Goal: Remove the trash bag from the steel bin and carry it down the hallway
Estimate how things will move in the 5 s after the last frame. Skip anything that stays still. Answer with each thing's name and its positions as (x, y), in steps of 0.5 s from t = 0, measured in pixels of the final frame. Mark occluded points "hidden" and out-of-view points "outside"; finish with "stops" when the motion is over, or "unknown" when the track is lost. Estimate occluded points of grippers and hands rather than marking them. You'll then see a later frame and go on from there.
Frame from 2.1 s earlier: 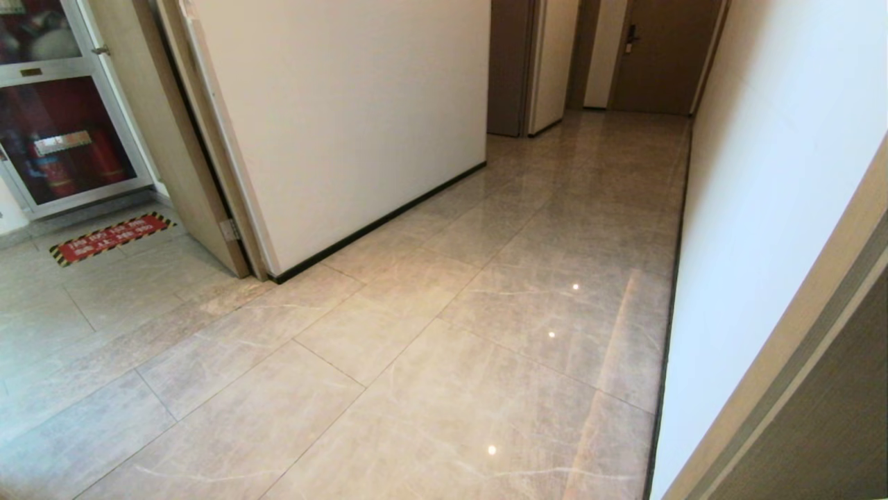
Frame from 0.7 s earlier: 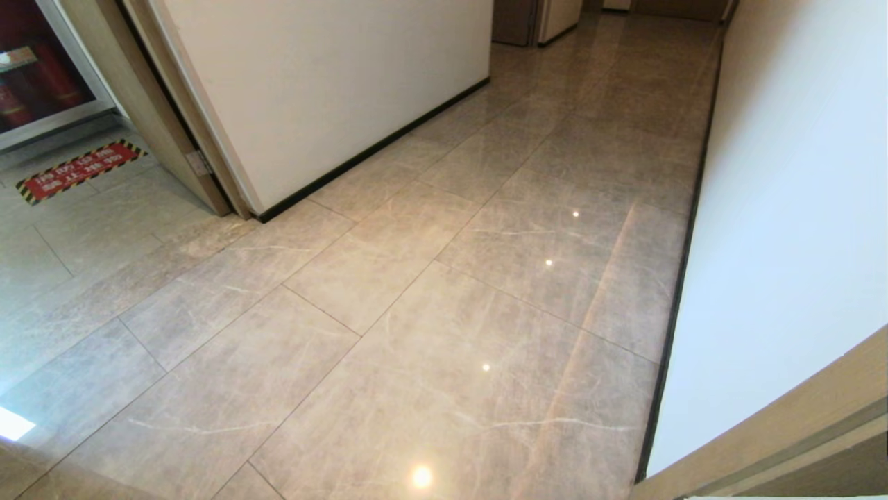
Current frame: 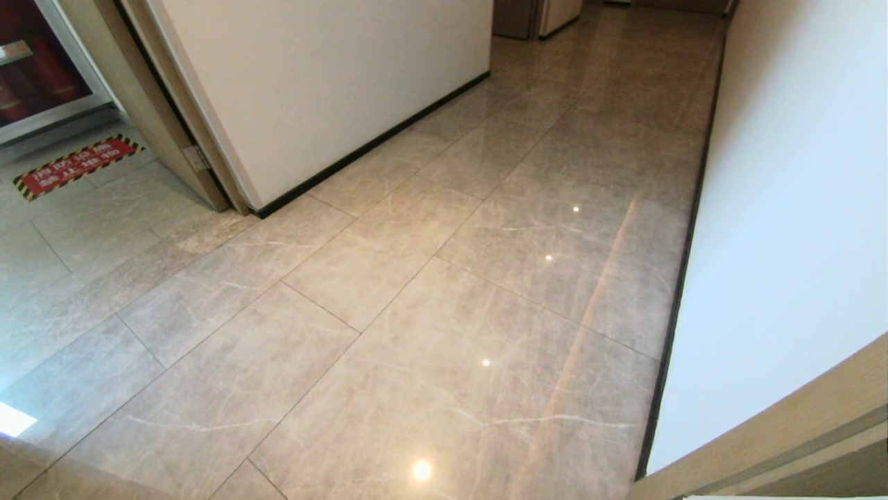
white plastic trash bag: (749, 499) (769, 497) (781, 489) (793, 481) (791, 476) (786, 484) (788, 491) (777, 494) (770, 494) stops

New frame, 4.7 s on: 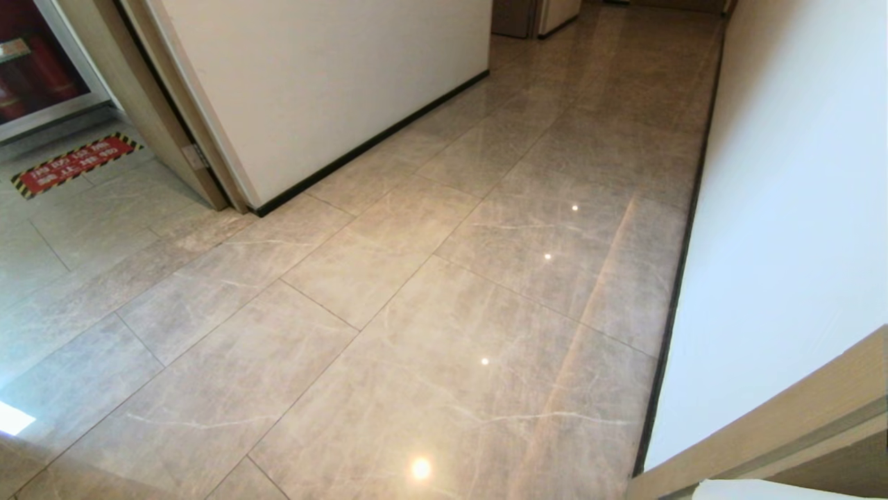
white plastic trash bag: (766, 494) (772, 496) (774, 495) (776, 496) (777, 497) (796, 482) (778, 443) (718, 403) (637, 375) (598, 374) (588, 390)
robot's right gripper: outside outside outside outside outside outside outside (766, 313) (669, 303) (641, 322) (629, 338)

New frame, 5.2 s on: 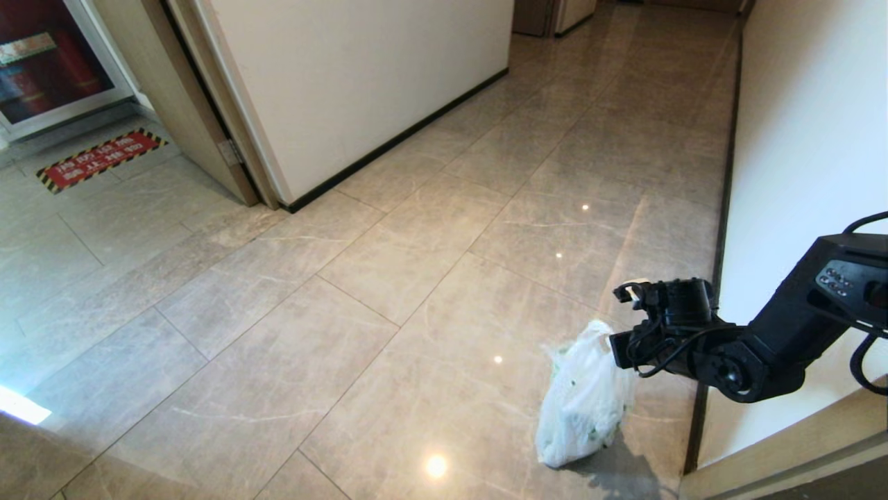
robot's right gripper: (625, 335) (644, 331) (669, 328) (759, 343) (880, 488) outside outside outside stops

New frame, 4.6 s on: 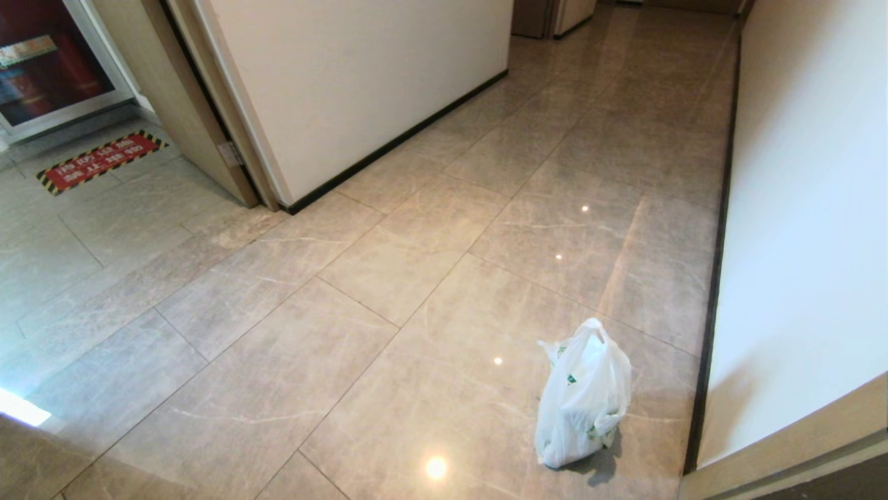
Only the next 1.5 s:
white plastic trash bag: (584, 396) (582, 405) (578, 423) (576, 435)

